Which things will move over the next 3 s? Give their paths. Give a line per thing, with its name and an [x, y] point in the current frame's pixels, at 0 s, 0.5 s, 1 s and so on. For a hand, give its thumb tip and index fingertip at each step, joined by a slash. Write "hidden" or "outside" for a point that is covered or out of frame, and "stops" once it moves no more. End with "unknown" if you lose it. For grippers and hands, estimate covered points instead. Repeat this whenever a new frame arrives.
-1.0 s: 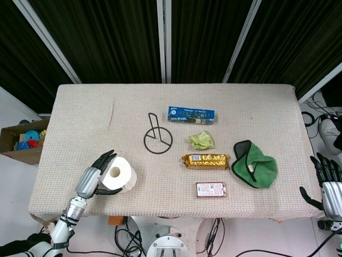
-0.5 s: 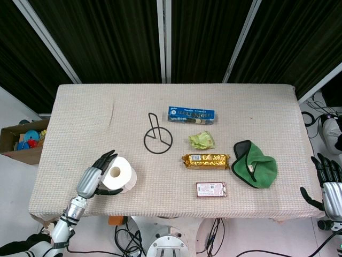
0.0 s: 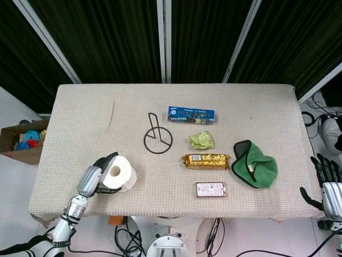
white toilet paper roll: [119, 174] [113, 154] [121, 109] [147, 106] [151, 114] [153, 117] [153, 125]
left robot hand: [121, 188]/[118, 153] [115, 170]/[108, 133] [125, 129]/[116, 82] [151, 124]/[147, 80] [154, 130]/[152, 89] [157, 133]/[153, 91] [148, 134]/[144, 94]

